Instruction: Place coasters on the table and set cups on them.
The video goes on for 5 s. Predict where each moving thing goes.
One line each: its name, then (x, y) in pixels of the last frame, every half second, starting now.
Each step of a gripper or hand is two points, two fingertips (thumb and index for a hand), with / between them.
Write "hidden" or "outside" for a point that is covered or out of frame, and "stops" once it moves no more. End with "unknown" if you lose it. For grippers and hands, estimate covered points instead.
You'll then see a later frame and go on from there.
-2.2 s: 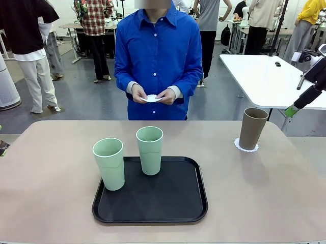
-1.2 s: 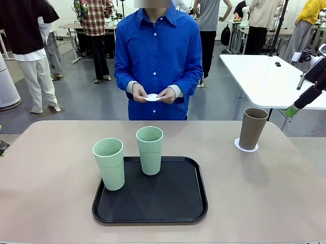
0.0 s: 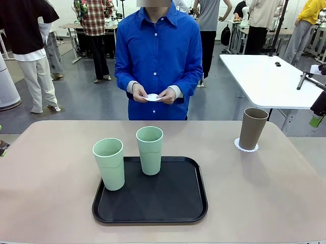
white paper coaster: (152, 98) (152, 98) (152, 98) (152, 98) (150, 99) (139, 99) (84, 125) (51, 143) stops
white paper coaster: (153, 98) (153, 98) (153, 99) (153, 99) (153, 100) (153, 101) (153, 96) (153, 95) (152, 95) (147, 97) (142, 101)
hand on the left: (147, 97)/(147, 102) (147, 97)/(147, 102) (147, 98)/(147, 102) (147, 98)/(147, 102) (144, 98)/(145, 103) (134, 97)/(139, 102) (82, 121)/(79, 122) (50, 138)/(43, 136) (51, 123)/(44, 120) (145, 96)/(146, 100) (138, 101)/(139, 104)
hand on the right: (158, 97)/(158, 101) (158, 97)/(158, 101) (157, 98)/(156, 102) (158, 98)/(156, 103) (159, 98)/(155, 103) (159, 99)/(155, 104) (160, 94)/(154, 99) (160, 93)/(153, 98) (159, 94)/(152, 98) (153, 97)/(148, 101) (147, 100)/(144, 103)
robot's right gripper: outside/(313, 126) outside/(312, 118) outside outside outside stops

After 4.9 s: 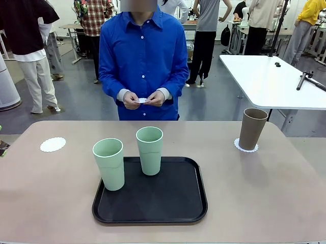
white paper coaster: (142, 101) (141, 101) (143, 100) (148, 98) stops
hand on the left: (138, 101)/(140, 104) (136, 102)/(138, 105) (138, 100)/(140, 104) (143, 97)/(146, 102) (145, 96)/(147, 101) (146, 96)/(148, 101) (145, 97)/(147, 102) stops
hand on the right: (147, 100)/(144, 103) (146, 101)/(143, 104) (149, 100)/(145, 104) (155, 99)/(151, 102) (156, 99)/(152, 102) (157, 99)/(153, 102) (156, 99)/(152, 102) (155, 99)/(154, 102) stops
robot's left gripper: outside/(5, 153) outside/(5, 153) outside/(5, 153) outside/(5, 153) (10, 127)/(12, 146) (45, 124)/(38, 124) (51, 147)/(49, 137) (52, 149)/(50, 138) (60, 140)/(61, 130) (70, 145)/(81, 133) (70, 157)/(84, 143)

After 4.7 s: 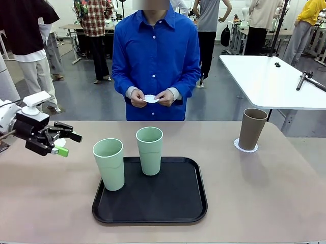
robot's left gripper: (69, 153)/(82, 139) (71, 158)/(85, 143) (70, 158)/(84, 143) (75, 155)/(87, 141) (83, 167)/(95, 153) (88, 171)/(100, 155) (94, 171)/(106, 156) (97, 174)/(109, 159) (102, 178)/(115, 163) (106, 181)/(119, 166) (111, 183)/(124, 168)

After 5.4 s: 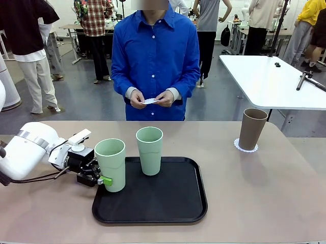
light green cup: (111, 164) (105, 146) (98, 125) (89, 101) (71, 95) (49, 89) (32, 86) (27, 86) (28, 87) (32, 96) (34, 109)
robot's left gripper: (118, 179)/(123, 173) (112, 177)/(123, 162) (97, 133)/(109, 119) (95, 121)/(106, 108) (92, 120)/(103, 107) (55, 104)/(62, 94) (39, 100)/(44, 92) (37, 99)/(41, 90) (37, 99)/(41, 91) (41, 109)/(48, 101) (42, 122)/(49, 113)

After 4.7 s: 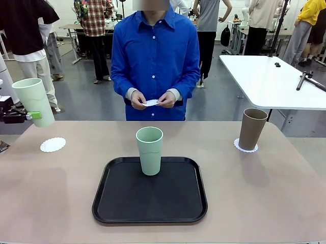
light green cup: (34, 102) (35, 113) (38, 122) (43, 124) (45, 126) stops
robot's left gripper: (42, 115)/(49, 106) (41, 127)/(49, 118) (45, 134)/(52, 125) (49, 135)/(56, 126) (51, 137)/(57, 129) (52, 138)/(58, 130) (50, 140)/(57, 130) (50, 141)/(57, 130) (49, 142)/(58, 131) (47, 140)/(56, 130) (43, 140)/(52, 130)

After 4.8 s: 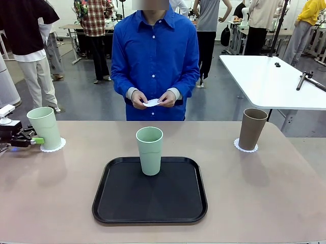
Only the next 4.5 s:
robot's left gripper: (44, 140)/(53, 130) (39, 141)/(49, 131) (32, 140)/(43, 131) (11, 124)/(19, 112) (2, 123)/(5, 111) outside (5, 116)/(3, 107) stops

